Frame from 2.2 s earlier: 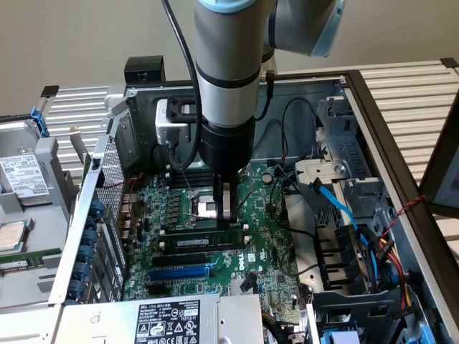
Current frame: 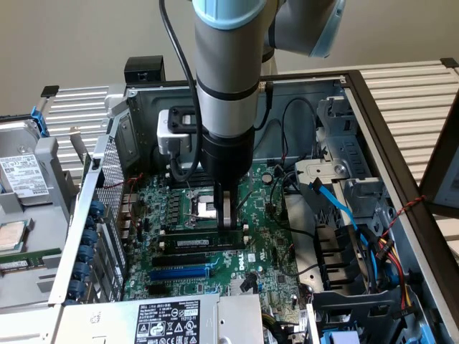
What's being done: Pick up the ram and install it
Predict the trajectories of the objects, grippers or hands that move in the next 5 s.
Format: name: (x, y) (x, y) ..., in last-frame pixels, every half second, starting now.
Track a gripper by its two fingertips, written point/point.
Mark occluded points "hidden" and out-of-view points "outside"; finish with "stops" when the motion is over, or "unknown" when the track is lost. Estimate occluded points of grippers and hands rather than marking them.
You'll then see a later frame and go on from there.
black robot gripper: (224, 237)/(224, 234) (218, 234)/(217, 232) (211, 232)/(211, 229) (206, 231)/(206, 228) (202, 233)/(202, 231) (199, 236)/(199, 233) (196, 238)/(196, 235) (194, 239)/(194, 237) (196, 236)/(196, 233) (199, 232)/(199, 229) (201, 231)/(201, 228)

